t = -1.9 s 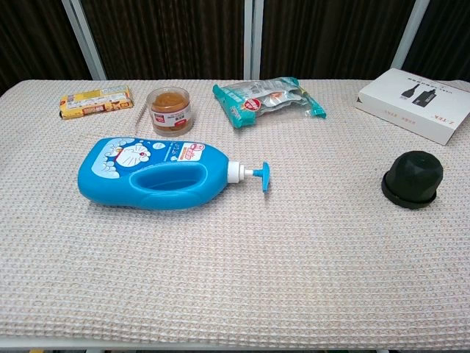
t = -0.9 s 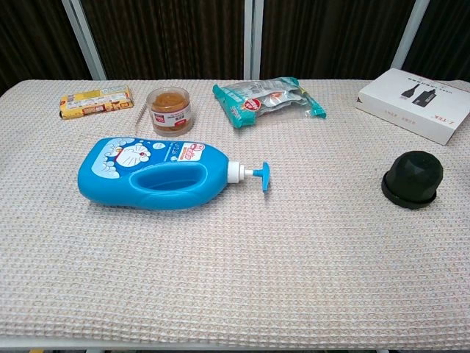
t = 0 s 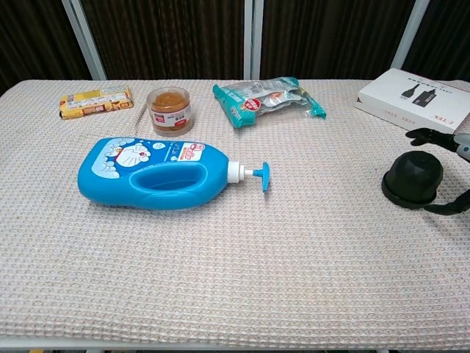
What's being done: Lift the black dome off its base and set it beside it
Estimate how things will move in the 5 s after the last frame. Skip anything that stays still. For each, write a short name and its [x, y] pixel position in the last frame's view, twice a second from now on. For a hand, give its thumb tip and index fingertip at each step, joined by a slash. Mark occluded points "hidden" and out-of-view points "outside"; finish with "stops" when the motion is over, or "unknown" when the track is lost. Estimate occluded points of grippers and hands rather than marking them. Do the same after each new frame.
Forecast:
black dome cup: [414, 177] [414, 177] [414, 177] [414, 177] [415, 175] [418, 144] [443, 46] [431, 105] [448, 65] [445, 77] [348, 139]
round black base: [409, 188] [409, 188] [409, 188] [409, 188] [409, 186] [411, 157] [437, 59] [424, 118] [444, 79] [439, 91] [343, 154]
five-fingered robot hand: [424, 207]/[406, 135] [420, 209]/[404, 138] [414, 208]/[401, 139] [409, 207]/[398, 139] [410, 205]/[399, 137] [411, 178]/[399, 117] [441, 83]/[431, 29] [430, 141]/[412, 89] [448, 104]/[436, 44] [442, 115]/[429, 57] [347, 175]/[329, 116]

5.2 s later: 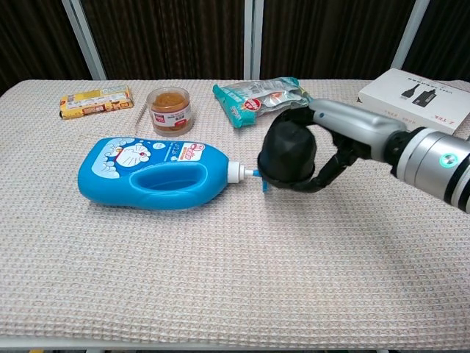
black dome cup: [289, 152] [361, 124] [424, 93] [343, 134] [399, 129] [419, 140] [398, 170] [397, 180] [397, 179] [402, 172] [426, 153]
round black base: [286, 167] [357, 138] [416, 109] [339, 149] [393, 143] [413, 153] [395, 182] [393, 191] stops
five-fingered robot hand: [291, 187]/[272, 126] [363, 158]/[345, 99] [420, 129]/[416, 61] [346, 170]/[324, 110] [400, 163]/[376, 111] [417, 173]/[396, 123] [400, 202]/[377, 150] [400, 214]/[372, 144] [403, 204]/[378, 133] [406, 191]/[384, 121] [429, 173]/[410, 100]

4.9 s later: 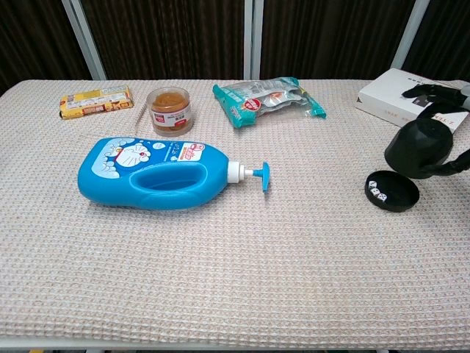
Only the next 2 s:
black dome cup: [419, 149] [455, 172] [450, 183] stops
five-fingered robot hand: [421, 169]/[402, 94] [460, 190]/[443, 123] [469, 199]/[437, 123] outside outside

